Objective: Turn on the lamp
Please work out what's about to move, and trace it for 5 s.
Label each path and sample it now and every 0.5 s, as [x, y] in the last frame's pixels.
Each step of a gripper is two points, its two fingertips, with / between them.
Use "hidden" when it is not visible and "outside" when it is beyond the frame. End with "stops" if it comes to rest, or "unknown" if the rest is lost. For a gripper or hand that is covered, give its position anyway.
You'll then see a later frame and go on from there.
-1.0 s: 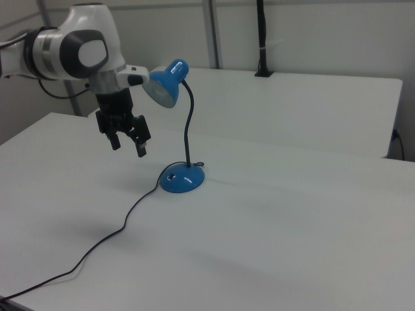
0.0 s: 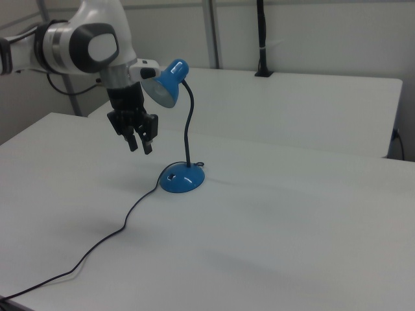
black robot gripper: [134, 150]/[148, 153] [140, 159]/[148, 160] [146, 167]/[149, 167] [157, 168]/[160, 168] [166, 170]/[169, 169] [173, 173]/[176, 172] stops

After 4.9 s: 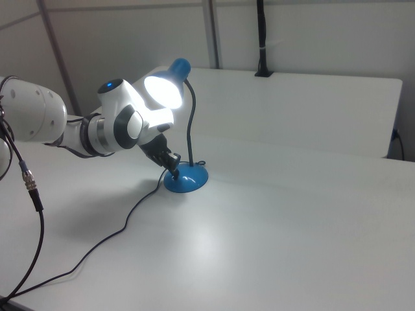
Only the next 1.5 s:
black robot gripper: [174, 178]/[178, 176] [166, 171]/[169, 170] [146, 161]/[152, 161] [127, 152]/[137, 154]

